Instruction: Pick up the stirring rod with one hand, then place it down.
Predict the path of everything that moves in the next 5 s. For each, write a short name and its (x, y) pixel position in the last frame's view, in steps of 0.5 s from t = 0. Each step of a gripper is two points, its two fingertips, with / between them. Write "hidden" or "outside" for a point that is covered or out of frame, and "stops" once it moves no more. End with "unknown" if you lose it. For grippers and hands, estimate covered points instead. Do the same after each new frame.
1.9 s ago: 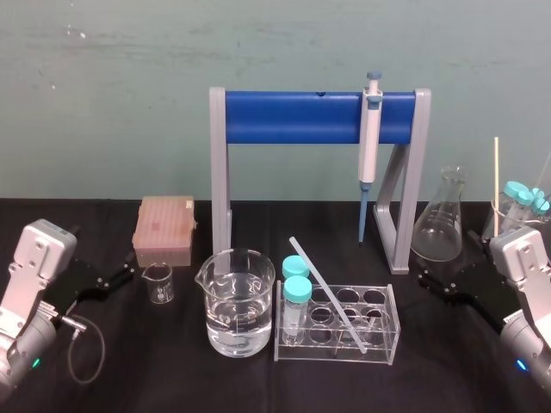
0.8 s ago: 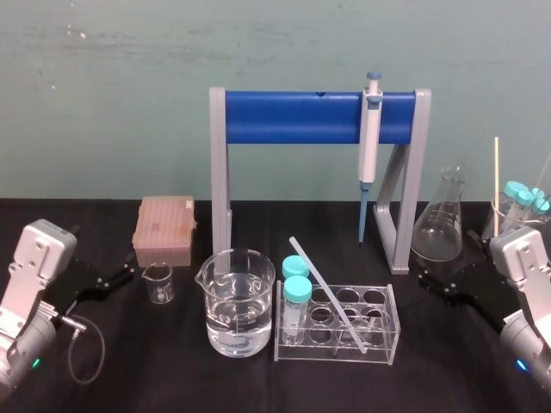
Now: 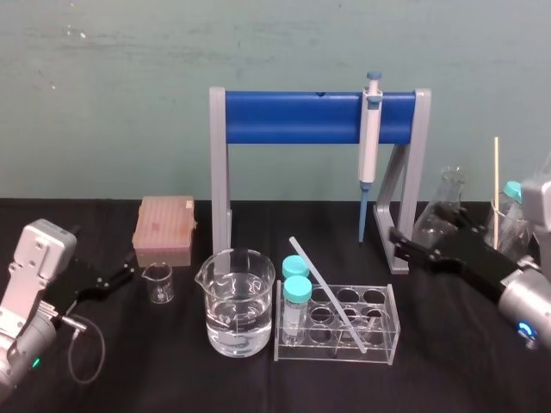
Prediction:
white stirring rod: (328, 295) (328, 295) (328, 295) (328, 295) (328, 295) (328, 295) (329, 295) (333, 288) (342, 264) (357, 221) (380, 153)
robot's right gripper: (392, 228)/(434, 206) (313, 228)/(345, 198) (286, 261)/(315, 226) (283, 269)/(312, 236) (277, 269)/(306, 235) (279, 266)/(305, 236) (286, 258)/(299, 243) (295, 252)/(297, 249) (308, 232)/(311, 229) (345, 166)/(348, 164) (376, 90)/(380, 87)

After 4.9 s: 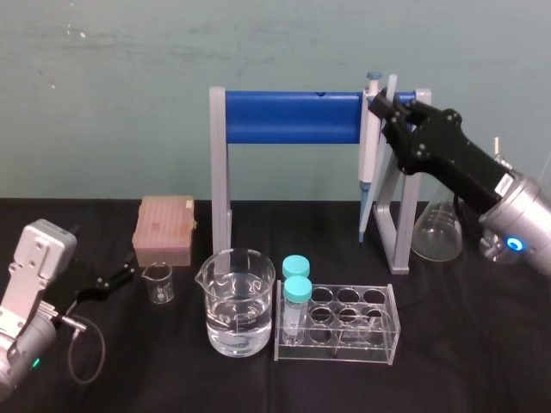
white stirring rod: (380, 153) (380, 153) (381, 155) (380, 158) (379, 160) (379, 162) (378, 164) (378, 166) (376, 170) (375, 175) (371, 190)
robot's right gripper: (374, 96)/(377, 93) (375, 91)/(378, 88) (375, 99)/(378, 96) (374, 102)/(377, 99) (373, 103)/(376, 101) (373, 105)/(376, 102) (372, 107)/(375, 104) (372, 110)/(375, 107) (370, 110)/(373, 108) (369, 115)/(372, 113) (363, 141)/(365, 138)

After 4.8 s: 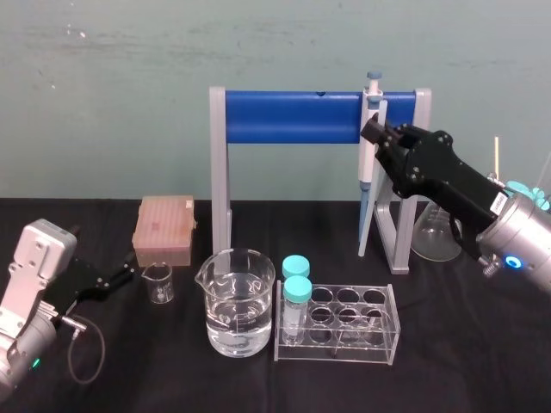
white stirring rod: (374, 178) (366, 208) (358, 238) (350, 268) (348, 283) (347, 284) (341, 288) (333, 293) stops
robot's right gripper: (366, 122)/(369, 119) (356, 176)/(358, 173) (347, 198)/(350, 195) (335, 221)/(338, 218) (330, 239)/(333, 236) (330, 238)/(333, 235) (323, 241)/(334, 230) (316, 248)/(340, 223) (382, 210)/(424, 193) (416, 241)/(462, 233) (416, 238)/(461, 230)

